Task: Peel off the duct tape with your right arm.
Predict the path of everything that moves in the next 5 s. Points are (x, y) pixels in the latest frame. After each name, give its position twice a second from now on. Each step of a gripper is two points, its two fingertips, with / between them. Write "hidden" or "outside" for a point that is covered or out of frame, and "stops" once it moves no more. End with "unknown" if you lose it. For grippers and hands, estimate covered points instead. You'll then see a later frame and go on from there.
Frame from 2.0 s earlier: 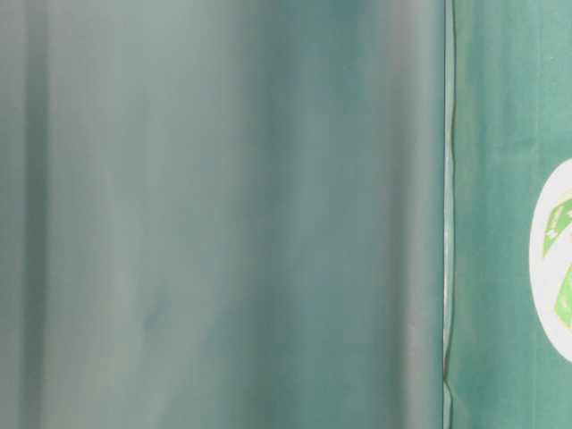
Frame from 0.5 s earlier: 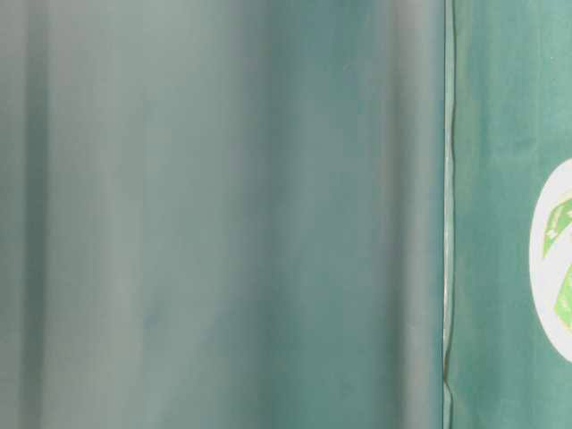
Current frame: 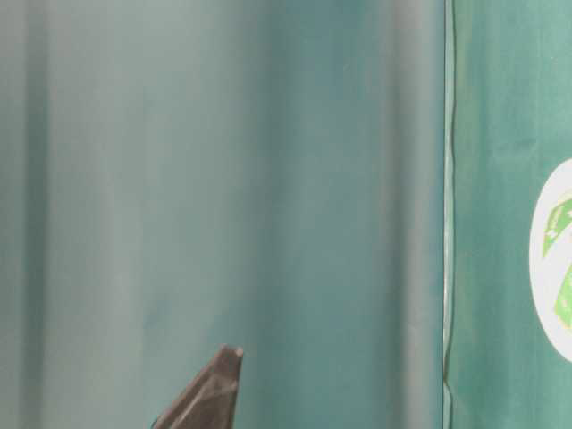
white duct tape roll: (570, 264) (570, 264) (570, 264) (570, 264) (570, 264) (570, 264) (570, 264) (570, 274) (562, 298) (472, 314) (400, 311)
left gripper: (227, 348)/(240, 351) (306, 324)/(322, 359) (411, 300)/(457, 347) (469, 317)/(530, 372) (570, 329)/(570, 397) (570, 300)/(570, 376) (570, 290)/(570, 365) (570, 297)/(570, 320) (570, 326)/(570, 358) (480, 337)/(519, 366) (404, 328)/(434, 352)

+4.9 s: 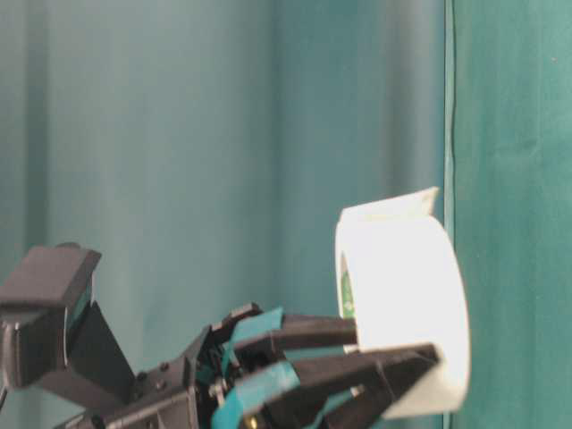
white duct tape roll: (403, 313) (383, 305) (385, 307) (385, 307) (385, 307) (385, 313) (385, 314) (387, 316) (388, 321) (389, 327) (394, 336)
left gripper: (407, 331)/(437, 355) (391, 316)/(416, 339) (393, 320)/(418, 343) (393, 320)/(419, 344) (393, 321)/(419, 344) (394, 323)/(419, 346) (394, 324)/(419, 347) (396, 325)/(421, 349) (397, 327)/(423, 352) (401, 335)/(431, 363) (409, 348)/(442, 380)
right gripper: outside (266, 21)/(252, 60) (346, 145)/(322, 163) (361, 176)/(337, 184) (376, 206)/(352, 204) (364, 207)/(359, 205) (362, 208)/(359, 205) (365, 208)/(363, 206) (371, 214)/(368, 212) stops

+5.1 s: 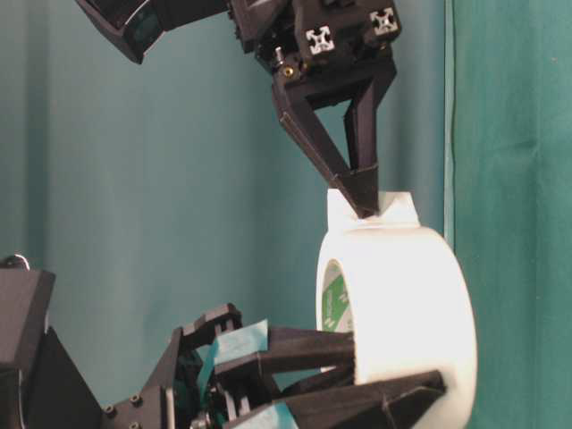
white duct tape roll: (396, 339) (414, 373) (463, 420) (376, 427) (314, 427) (219, 427) (108, 427) (63, 422) (76, 408) (97, 393) (97, 393)
left gripper: (411, 351)/(445, 384) (433, 411)/(474, 427) outside outside outside outside outside outside outside outside outside
right gripper: (369, 215)/(366, 213) (366, 215)/(363, 212) (366, 212)/(364, 209) (364, 213)/(361, 210) (380, 197)/(378, 194) (381, 197)/(378, 194) (376, 191)/(373, 188) (360, 182)/(357, 180) (337, 181)/(333, 179) (318, 209)/(308, 210) (327, 265)/(319, 267)

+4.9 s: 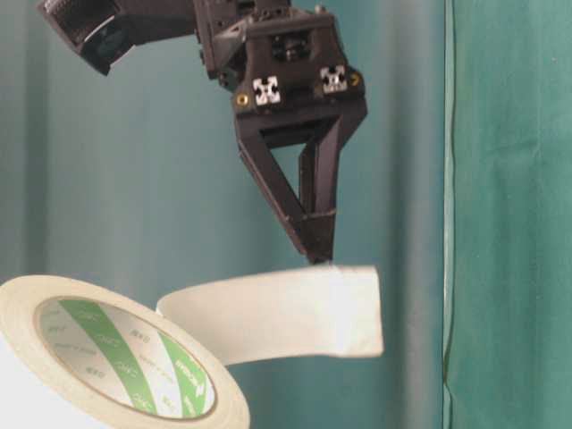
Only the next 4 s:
white duct tape roll: (97, 393) (97, 393) (97, 393) (97, 393) (96, 393) (96, 384) (79, 370) (79, 352) (80, 341)
left gripper: outside outside outside outside outside outside (112, 407)/(127, 427) (105, 372)/(118, 392) (100, 350)/(113, 369)
right gripper: (323, 261)/(316, 263) (348, 288)/(339, 289) (362, 305)/(355, 303) (357, 314)/(354, 312) (360, 318)/(357, 315) (362, 317)/(359, 315) (370, 311)/(368, 309) (376, 300)/(373, 297) (378, 293)/(375, 290)

